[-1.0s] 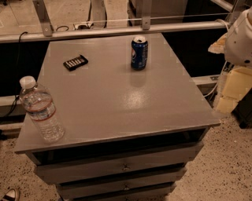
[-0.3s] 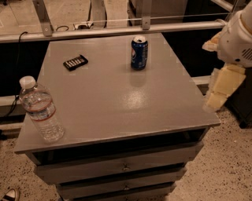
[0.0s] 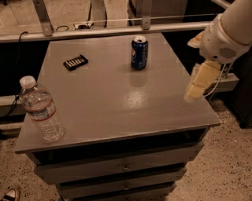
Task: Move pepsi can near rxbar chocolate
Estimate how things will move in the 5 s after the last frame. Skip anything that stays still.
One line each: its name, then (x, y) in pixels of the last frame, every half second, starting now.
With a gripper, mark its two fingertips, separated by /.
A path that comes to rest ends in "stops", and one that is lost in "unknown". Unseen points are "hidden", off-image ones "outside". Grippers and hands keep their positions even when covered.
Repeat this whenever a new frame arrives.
blue Pepsi can: (139, 53) (139, 53) (139, 53) (139, 53) (139, 53) (139, 52) (138, 49) (132, 50) (120, 48) (106, 44) (95, 42)
robot gripper with yellow fingers: (188, 99)/(188, 44) (166, 88)/(172, 43) (146, 78)/(158, 44) (134, 70)/(146, 42) (130, 62)/(138, 45) (129, 57)/(133, 47) (128, 53)/(132, 46) (123, 54)/(126, 46) (111, 52)/(114, 44) (96, 48)/(100, 40) (85, 46)/(89, 38)

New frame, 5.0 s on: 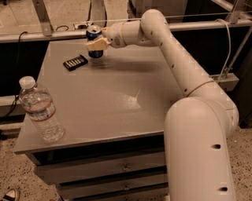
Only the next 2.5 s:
robot gripper with yellow fingers: (85, 46)/(89, 38) (87, 48)/(91, 40) (87, 49)/(91, 41) (87, 51)/(91, 41) (89, 55)/(95, 38) (92, 58)/(98, 35)

